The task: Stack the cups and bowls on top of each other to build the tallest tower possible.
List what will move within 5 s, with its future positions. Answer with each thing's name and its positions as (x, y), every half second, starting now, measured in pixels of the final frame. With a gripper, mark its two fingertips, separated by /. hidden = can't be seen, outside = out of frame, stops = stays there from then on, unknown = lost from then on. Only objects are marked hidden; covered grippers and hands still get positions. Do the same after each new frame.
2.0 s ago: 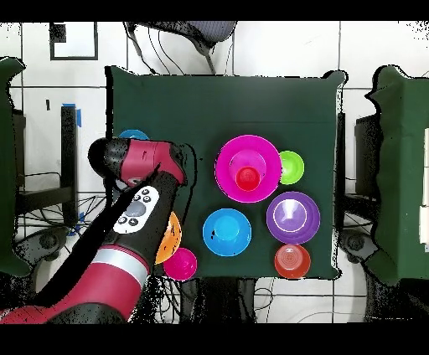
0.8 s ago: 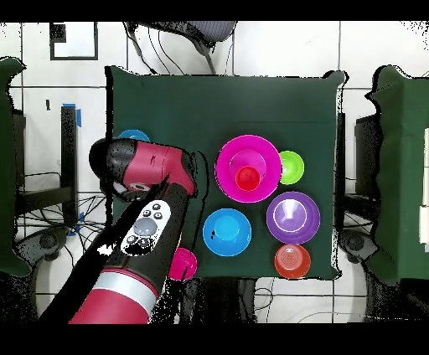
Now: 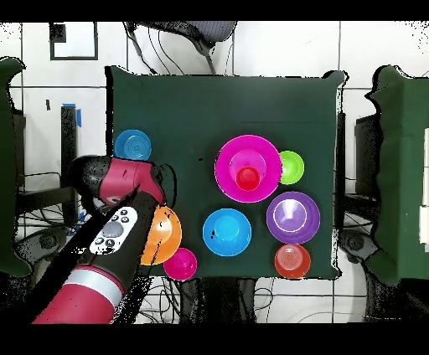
orange bowl: (151, 234) (151, 234) (148, 232) (148, 227) stops
gripper: (137, 215)/(141, 225) (139, 214)/(143, 225) (146, 209)/(150, 219) (148, 208)/(152, 218) (148, 211)/(152, 221) (143, 220)/(147, 231) (132, 227)/(135, 239) (126, 224)/(130, 236) (129, 215)/(133, 227) (131, 193)/(136, 205) (130, 179)/(135, 192)

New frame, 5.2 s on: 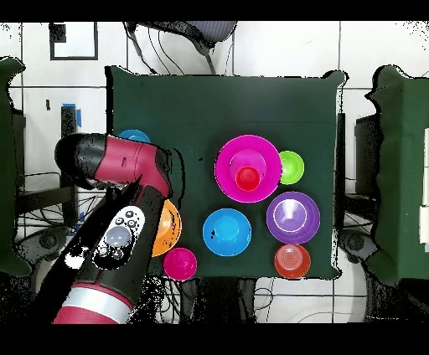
gripper: (131, 177)/(136, 189) (131, 172)/(137, 184) (134, 173)/(140, 185) (138, 178)/(140, 183) (142, 183)/(142, 183) (139, 181)/(141, 184) (134, 175)/(140, 185) (134, 175)/(140, 185) (139, 182)/(145, 192) (147, 192)/(152, 202) (154, 190)/(160, 201)

